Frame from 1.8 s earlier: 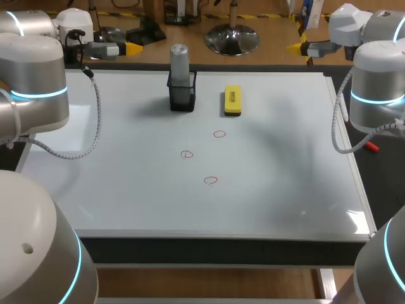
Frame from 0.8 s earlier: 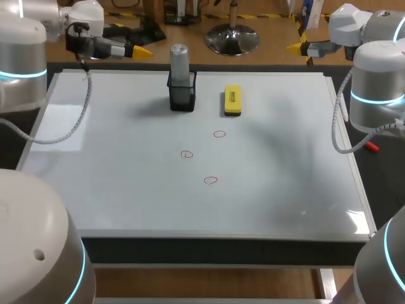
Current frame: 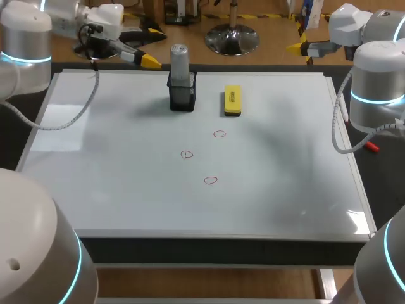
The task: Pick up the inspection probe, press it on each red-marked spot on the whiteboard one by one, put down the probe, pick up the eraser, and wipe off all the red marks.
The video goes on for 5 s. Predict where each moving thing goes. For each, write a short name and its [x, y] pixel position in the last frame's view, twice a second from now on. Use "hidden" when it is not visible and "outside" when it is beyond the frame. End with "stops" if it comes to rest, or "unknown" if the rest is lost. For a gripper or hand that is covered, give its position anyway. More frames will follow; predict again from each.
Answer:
grey cylindrical inspection probe: [181, 74] [181, 74] [181, 74] [181, 74] [181, 74] [181, 74] [181, 75] [182, 72] [182, 62] [172, 52] [160, 43]
robot's left gripper: [165, 49] [175, 58] [180, 63] [190, 60] [195, 59] [193, 59] [192, 62] [192, 59] [192, 48] [189, 32] [172, 24]

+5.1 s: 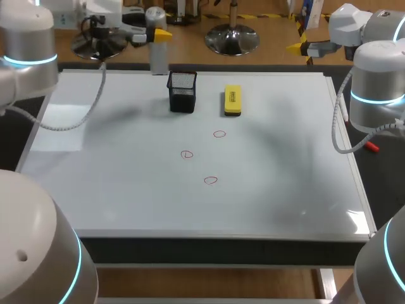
grey cylindrical inspection probe: [158, 41] [132, 53] [115, 62] [112, 66] [109, 68] stops
robot's left gripper: [166, 25] [140, 35] [122, 44] [116, 51] stops
robot's right gripper: [306, 34] [306, 34] [306, 34] [306, 34] [306, 34] [293, 36] [274, 37] [263, 39] [262, 37] [258, 48] [247, 67]

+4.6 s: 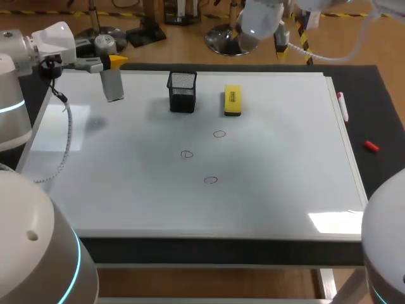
yellow whiteboard eraser: [233, 100] [233, 100] [233, 100] [233, 100] [233, 100] [232, 100] [240, 97] [259, 91] [280, 102] [301, 113] [307, 116]
robot's right gripper: [256, 52] [244, 70] [237, 84] [234, 93] [233, 98] [232, 101] [235, 95] [261, 90] [288, 100] [306, 112] [308, 115]

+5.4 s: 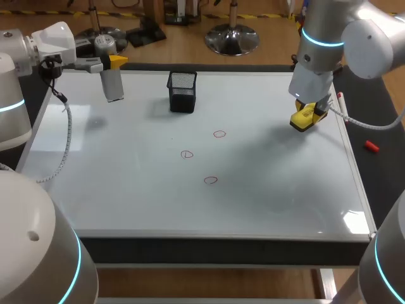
grey cylindrical inspection probe: [109, 68] [124, 76] [141, 86] [163, 105] [177, 120] [182, 124] [183, 126] [184, 127] [185, 127] [178, 126] [166, 123]
robot's left gripper: [116, 50] [120, 52] [149, 70] [174, 90] [188, 105] [193, 110] [195, 111] [195, 113] [194, 114] [193, 113] [179, 107]

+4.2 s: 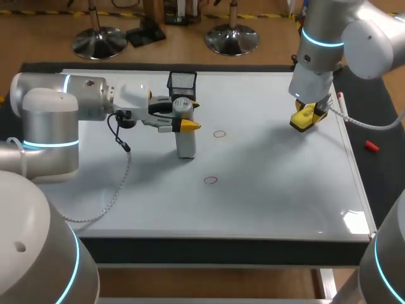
grey cylindrical inspection probe: [185, 127] [173, 125] [161, 122] [131, 123] [101, 129] [90, 131] [85, 132] stops
yellow whiteboard eraser: [308, 117] [308, 117] [308, 117] [308, 117] [308, 117] [308, 117] [306, 117] [296, 120] [261, 130] [227, 139] [193, 144]
robot's left gripper: [194, 114] [190, 110] [168, 106] [136, 107] [107, 110] [89, 111] stops
robot's right gripper: [308, 115] [308, 115] [308, 115] [308, 115] [308, 115] [308, 115] [308, 115] [298, 119] [266, 131] [227, 137] [192, 143]

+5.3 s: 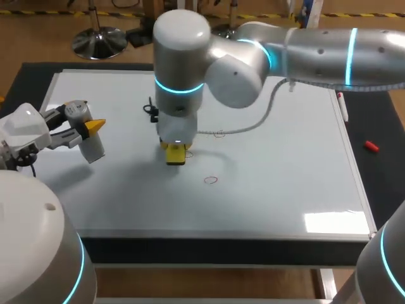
grey cylindrical inspection probe: [85, 132] [85, 132] [85, 132] [85, 132] [85, 132] [85, 132] [85, 132] [85, 132] [85, 132] [85, 132] [111, 118]
yellow whiteboard eraser: [177, 146] [168, 151] [177, 152] [189, 151] [205, 142] [230, 125] [270, 123] [299, 128] [304, 133] stops
robot's left gripper: [89, 112] [89, 111] [89, 111] [89, 112] [89, 112] [89, 112] [89, 112] [89, 112] [89, 112] [89, 112] [111, 98]
robot's right gripper: [176, 146] [168, 150] [175, 154] [190, 151] [201, 144] [231, 124] [271, 122] [299, 128] [304, 133] stops

